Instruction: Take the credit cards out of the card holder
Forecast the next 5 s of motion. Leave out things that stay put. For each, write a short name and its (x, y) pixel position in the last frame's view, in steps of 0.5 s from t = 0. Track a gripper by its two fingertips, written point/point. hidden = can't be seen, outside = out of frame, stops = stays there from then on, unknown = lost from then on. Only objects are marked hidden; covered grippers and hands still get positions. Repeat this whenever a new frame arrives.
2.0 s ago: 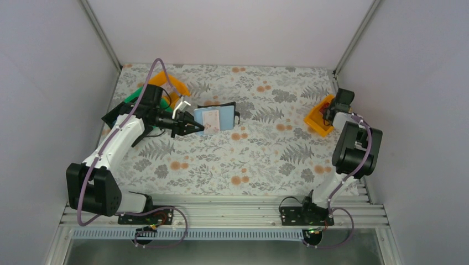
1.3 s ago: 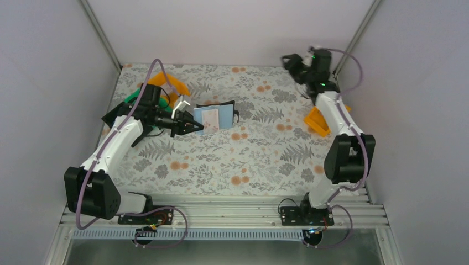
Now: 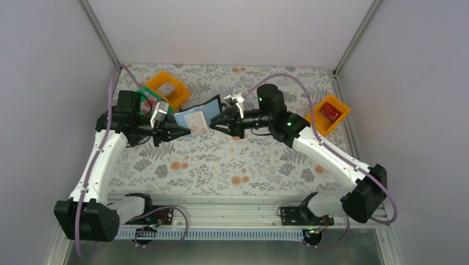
blue card holder: (199, 116) (199, 117) (198, 118) (197, 118) (198, 119) (202, 122) (221, 137) (233, 147) stops
pale pink credit card: (196, 123) (196, 125) (195, 125) (196, 125) (200, 125) (224, 108) (240, 95) (238, 95) (224, 99) (200, 110) (183, 116)
robot's left gripper: (190, 129)/(190, 130) (190, 130)/(190, 131) (190, 130)/(190, 132) (190, 128)/(189, 133) (190, 130)/(189, 132) (191, 131)/(191, 132) (226, 143)/(226, 144) (213, 141)/(221, 147) (189, 80)/(199, 108) (182, 111)/(181, 118) (181, 117)/(181, 117)
robot's right gripper: (210, 126)/(211, 122) (209, 128)/(209, 125) (206, 132)/(206, 126) (206, 131)/(206, 131) (211, 130)/(211, 129) (228, 118)/(229, 118) (248, 101)/(248, 101) (245, 106)/(245, 106) (234, 107)/(235, 107) (209, 121)/(209, 120) (193, 124)/(193, 124)

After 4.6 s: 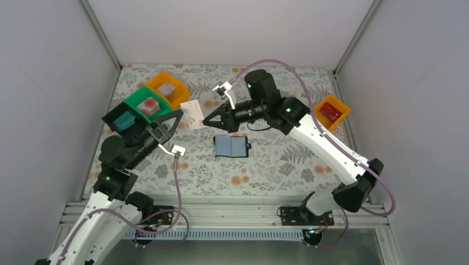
pale pink credit card: (193, 114) (180, 112) (170, 89) (167, 87) hidden hidden hidden hidden hidden hidden (166, 89)
robot's left gripper: (182, 111)/(180, 115) (181, 117)/(180, 117) (173, 102)/(173, 102) (162, 60)/(162, 60) (164, 80)/(164, 80) (165, 81)/(165, 81) (163, 84)/(163, 84) (164, 85)/(164, 85) (166, 88)/(169, 92) (178, 72)/(189, 84) (146, 61)/(167, 72)
robot's right gripper: (203, 123)/(203, 122) (193, 124)/(193, 124) (208, 113)/(218, 104) (250, 93)/(273, 88) (255, 98)/(278, 93) (257, 99)/(280, 94) (256, 100)/(278, 95) (256, 100)/(278, 94) (257, 100)/(279, 94) (258, 98)/(280, 91) (266, 99)/(287, 92)

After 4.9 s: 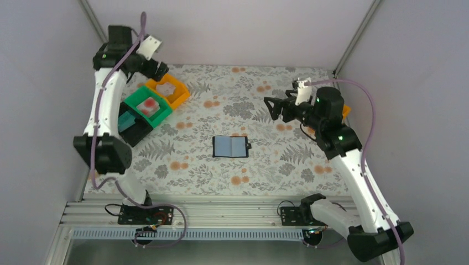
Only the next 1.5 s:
robot's left gripper: (148, 56)/(169, 69) (132, 94)/(155, 99) (134, 116)/(156, 117) (150, 110)/(171, 114)
robot's right gripper: (265, 98)/(286, 91) (285, 103)/(308, 103) (297, 121)/(319, 126) (290, 114)/(312, 114)

